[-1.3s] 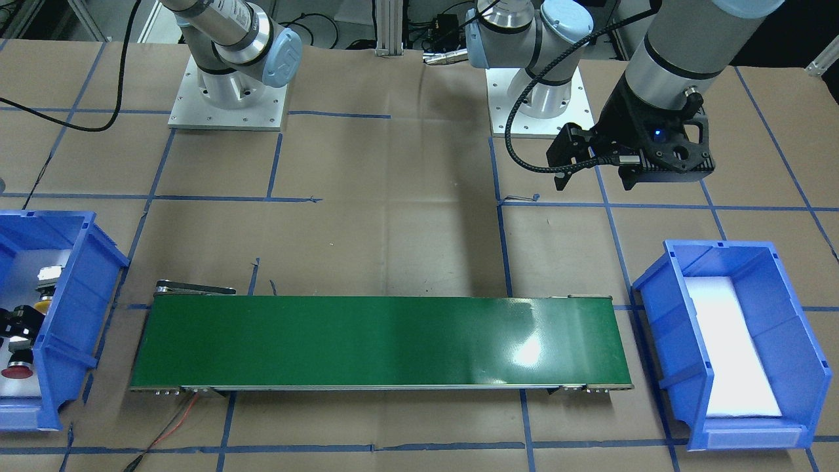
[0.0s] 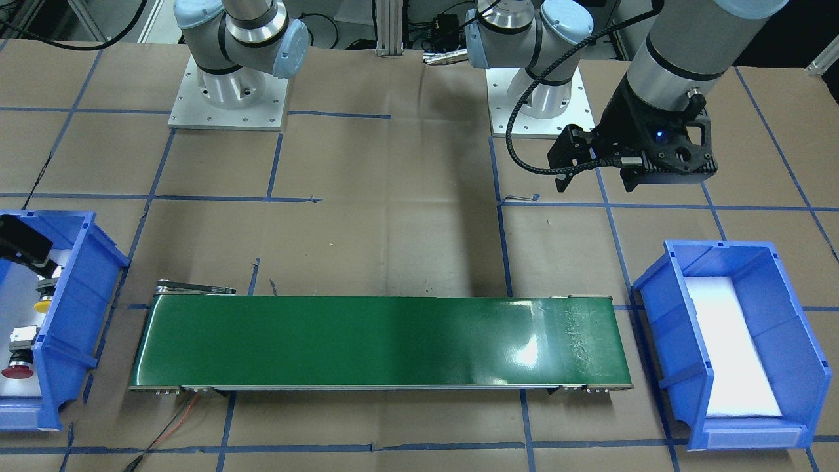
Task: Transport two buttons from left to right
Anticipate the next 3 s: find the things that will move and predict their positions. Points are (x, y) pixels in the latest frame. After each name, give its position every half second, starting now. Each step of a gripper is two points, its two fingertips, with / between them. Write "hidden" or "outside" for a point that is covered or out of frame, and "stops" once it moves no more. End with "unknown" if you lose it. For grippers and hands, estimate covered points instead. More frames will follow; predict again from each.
robot's right gripper: (53, 272)/outside (207, 225)/(135, 230) (261, 182)/(193, 187) (264, 162)/(200, 165) stops

